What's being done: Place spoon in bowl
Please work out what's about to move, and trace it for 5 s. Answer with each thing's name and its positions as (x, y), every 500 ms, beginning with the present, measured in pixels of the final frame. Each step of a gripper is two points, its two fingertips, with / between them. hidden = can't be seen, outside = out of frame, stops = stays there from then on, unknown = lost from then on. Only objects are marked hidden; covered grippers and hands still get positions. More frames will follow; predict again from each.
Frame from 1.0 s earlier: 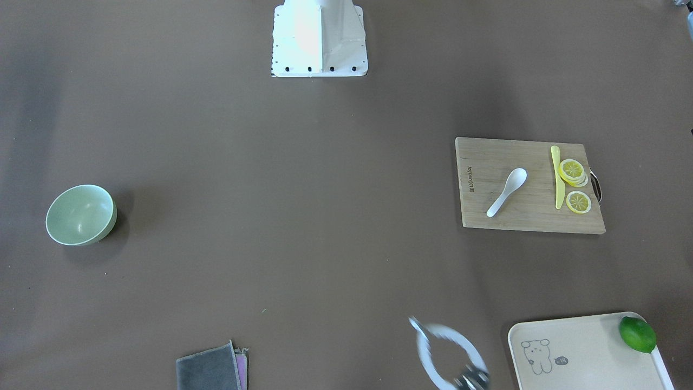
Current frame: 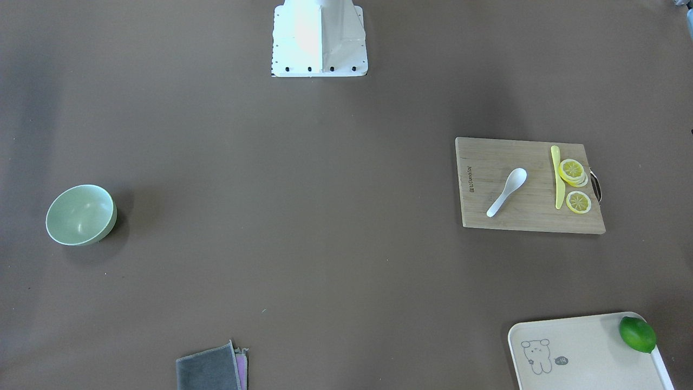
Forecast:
pale green bowl: (81, 215) (81, 215) (81, 215) (81, 215) (81, 215) (81, 215) (85, 215) (124, 204) (212, 181) (268, 165) (315, 151)
white spoon: (508, 191) (508, 191) (508, 191) (508, 191) (508, 191) (508, 191) (508, 191) (508, 191) (508, 191) (488, 190) (462, 189)
robot's left gripper: outside outside outside (691, 151)/(647, 139) (618, 169)/(578, 154) (581, 179)/(542, 162) (555, 188)/(517, 172) (532, 196)/(495, 180) (522, 203)/(492, 190) (508, 201)/(491, 194) (488, 196)/(486, 195)
robot's right gripper: outside outside outside outside (11, 159)/outside (46, 199)/(10, 204) (59, 212)/(29, 215) (83, 206)/(81, 206) (183, 181)/(182, 181) (267, 155)/(265, 155) (317, 136)/(315, 136)

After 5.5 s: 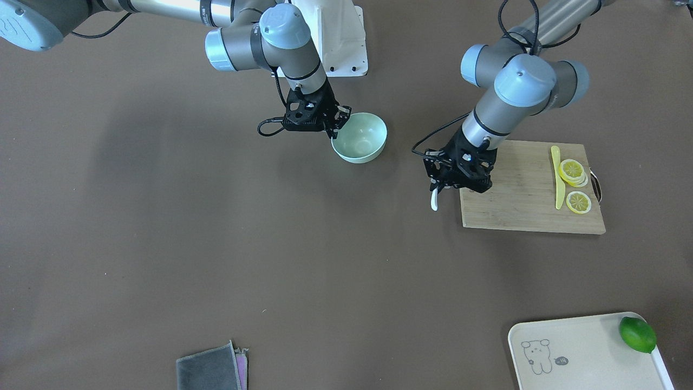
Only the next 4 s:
white spoon: (437, 188) (390, 172) (374, 167) (361, 163) (351, 159) stops
robot's left gripper: (436, 189)/(433, 188) (389, 173)/(386, 172) (358, 163)/(353, 161) (376, 167)/(346, 158) (473, 188)/(435, 175) (618, 185)/(577, 170) outside/(653, 149) outside/(659, 143) outside/(659, 141)
robot's right gripper: (334, 137)/(332, 137) (329, 144)/(314, 143) (317, 136)/(281, 135) (271, 139)/(233, 139) (215, 152)/(176, 153) (137, 157)/(94, 160) (66, 154)/(19, 159) (11, 156)/outside outside

